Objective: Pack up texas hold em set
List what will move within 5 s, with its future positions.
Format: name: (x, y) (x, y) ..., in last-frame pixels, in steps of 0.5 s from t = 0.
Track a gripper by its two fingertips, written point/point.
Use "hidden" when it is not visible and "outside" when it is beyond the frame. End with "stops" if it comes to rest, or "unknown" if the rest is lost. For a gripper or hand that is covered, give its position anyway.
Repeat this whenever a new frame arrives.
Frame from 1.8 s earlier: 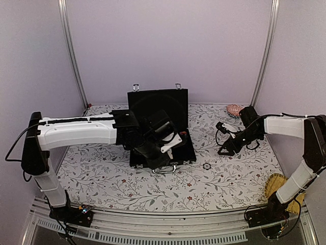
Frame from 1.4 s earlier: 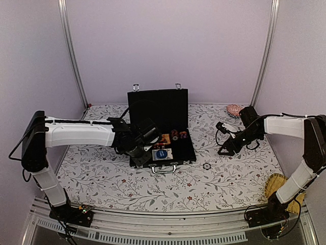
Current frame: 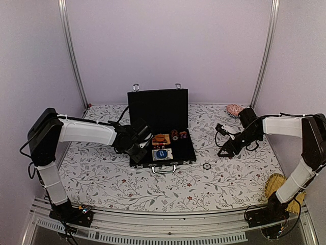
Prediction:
left gripper: (138, 160)/(142, 157) (138, 161)/(141, 158) (136, 162)/(140, 159) (135, 160)/(138, 158) (135, 158)/(140, 155) (137, 153)/(142, 150) (140, 152)/(146, 147) (147, 154)/(153, 147) (149, 156)/(155, 150) stops
right gripper: (218, 155)/(224, 157) (218, 155)/(224, 157) (218, 155)/(224, 157) (218, 155)/(224, 157) (218, 155)/(224, 157) (218, 155)/(224, 157) (216, 158)/(221, 160) (211, 165)/(214, 170) (206, 167)/(208, 172) (204, 167)/(206, 171) (203, 167)/(205, 171)

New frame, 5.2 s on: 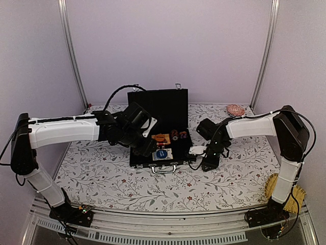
black and white poker chip: hidden (188, 152) (186, 149) (176, 169) (162, 217) (156, 243) (156, 243) (156, 243) hidden hidden hidden
left gripper: (148, 156)/(154, 150) (144, 154)/(150, 143) (156, 151)/(159, 141) (175, 148)/(176, 141) (181, 148)/(182, 140) (171, 148)/(173, 142) (163, 140)/(166, 135) (151, 185)/(159, 182) (142, 240)/(156, 241) (147, 244)/(159, 244) (149, 243)/(158, 243)
right gripper: (203, 167)/(205, 171) (191, 156)/(195, 160) (184, 149)/(187, 153) (182, 146)/(185, 151) (183, 149)/(187, 154) (186, 152)/(189, 158) (190, 154)/(192, 160) (200, 152)/(200, 158) (207, 150)/(206, 156) stops

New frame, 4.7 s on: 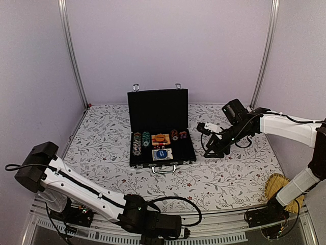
black and white poker chip: hidden hidden hidden (154, 181) (160, 185) (160, 185) (160, 185) (160, 186) (160, 186) hidden hidden
left gripper: (148, 244)/(157, 244) (150, 240)/(158, 241) (150, 238)/(157, 238) (141, 193)/(151, 189) (138, 174)/(149, 168) (148, 182)/(160, 179) (153, 188)/(163, 187) (155, 189)/(165, 187) (155, 189)/(164, 187) (155, 189)/(161, 188) (145, 171)/(151, 169)

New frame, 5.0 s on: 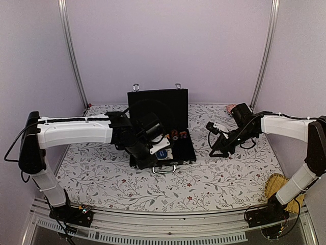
left gripper: (144, 169)/(150, 167) (140, 160)/(147, 156) (145, 151)/(153, 147) (154, 147)/(161, 146) (155, 147)/(161, 146) (153, 146)/(158, 145) (149, 146)/(154, 144) (145, 144)/(150, 142) (141, 143)/(145, 141) (137, 155)/(140, 153) (137, 156)/(140, 153)

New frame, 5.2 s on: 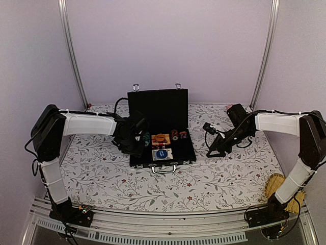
black poker case: (161, 130) (161, 130) (161, 130) (161, 130) (161, 130) (162, 139) (162, 147) stops
left gripper: (137, 157)/(141, 154) (135, 149)/(140, 146) (131, 126)/(135, 120) (118, 89)/(121, 83) (121, 92)/(126, 86) (130, 117)/(135, 112) (142, 132)/(146, 129) (156, 139)/(158, 137) (160, 149)/(162, 146) stops
right gripper: (209, 152)/(208, 157) (209, 151)/(208, 156) (206, 140)/(207, 144) (201, 112)/(204, 115) (201, 113)/(203, 116) (204, 115)/(206, 118) (199, 130)/(201, 135) (190, 151)/(192, 156) (187, 160)/(190, 164) (188, 165)/(191, 169) (191, 164)/(193, 168)

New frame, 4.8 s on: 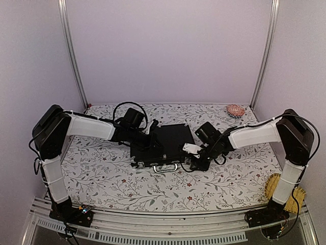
left gripper: (160, 149)/(162, 146) (160, 149)/(162, 146) (160, 149)/(162, 146) (160, 149)/(162, 146) (159, 150)/(162, 147) (144, 144)/(147, 141) (138, 156)/(141, 153) (138, 173)/(142, 171) (142, 172)/(150, 168) (136, 167)/(144, 162) (132, 170)/(142, 165)
right gripper: (190, 165)/(193, 169) (192, 162)/(194, 166) (190, 158)/(193, 163) (187, 158)/(190, 163) (184, 158)/(187, 163) (183, 153)/(186, 157) (180, 148)/(183, 152) (179, 146)/(182, 150) stops

